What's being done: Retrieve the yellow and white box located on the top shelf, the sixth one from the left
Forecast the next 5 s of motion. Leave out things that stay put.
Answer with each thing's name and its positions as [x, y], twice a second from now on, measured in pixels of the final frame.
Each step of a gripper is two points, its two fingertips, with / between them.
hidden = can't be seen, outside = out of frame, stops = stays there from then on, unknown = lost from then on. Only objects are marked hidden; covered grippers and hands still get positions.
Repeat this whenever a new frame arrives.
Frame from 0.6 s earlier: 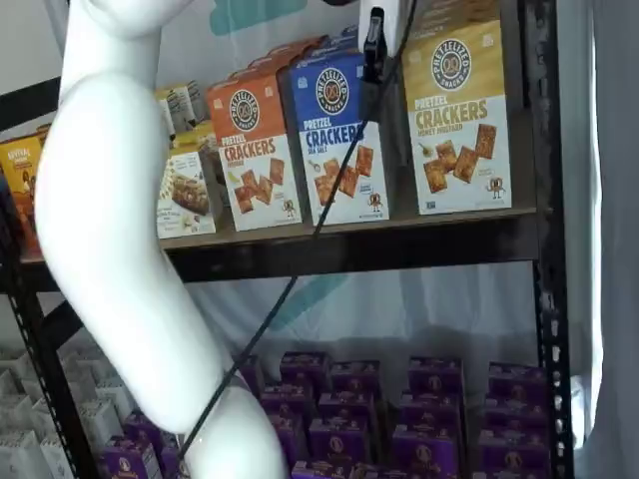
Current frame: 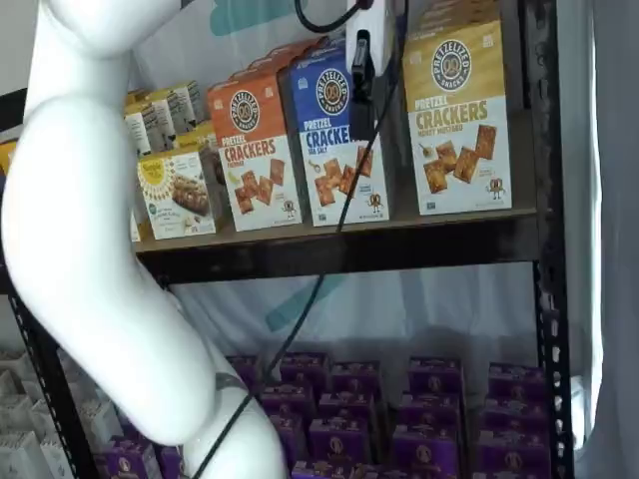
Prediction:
gripper: [363, 134]/[375, 103] [358, 101]/[373, 61] [360, 65]/[378, 16] [386, 58]/[400, 7] [411, 66]/[420, 17] [424, 70]/[431, 26] [426, 74]/[432, 37] [424, 79]/[428, 49] [427, 78]/[431, 51] [433, 77]/[436, 50] [434, 75]/[436, 51]

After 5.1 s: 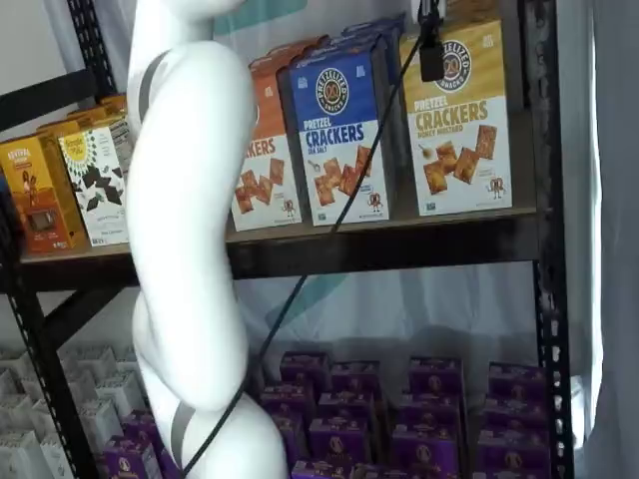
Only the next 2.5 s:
yellow and white pretzel cracker box: [457, 119] [453, 118] [449, 117] [444, 117] [432, 126] [405, 157]
gripper: [434, 74]/[436, 51] [435, 72]/[437, 52] [431, 70]/[433, 49] [419, 67]/[422, 44] [405, 72]/[410, 50] [373, 107]/[381, 84]

